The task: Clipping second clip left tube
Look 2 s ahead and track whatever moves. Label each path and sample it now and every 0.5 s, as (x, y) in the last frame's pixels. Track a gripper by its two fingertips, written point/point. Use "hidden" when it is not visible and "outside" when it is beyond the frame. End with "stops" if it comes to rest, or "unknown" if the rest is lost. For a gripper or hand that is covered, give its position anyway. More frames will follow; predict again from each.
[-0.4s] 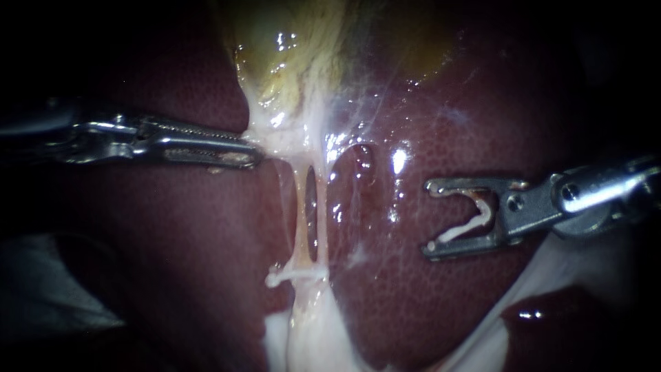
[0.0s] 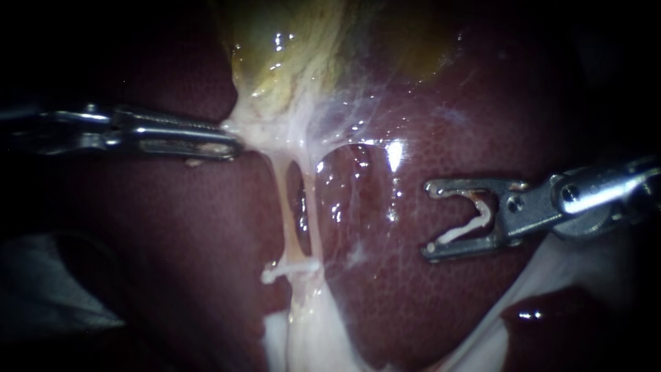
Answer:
white surgical clip: (464, 215) (411, 237) (323, 238) (315, 235) (283, 242)
left gripper: (239, 136)/(241, 152) (220, 126)/(220, 143) (224, 128)/(223, 144) stops
right gripper: (426, 187)/(424, 253) (370, 211)/(370, 278) (291, 214)/(283, 272) (284, 214)/(278, 268) (244, 227)/(248, 278)

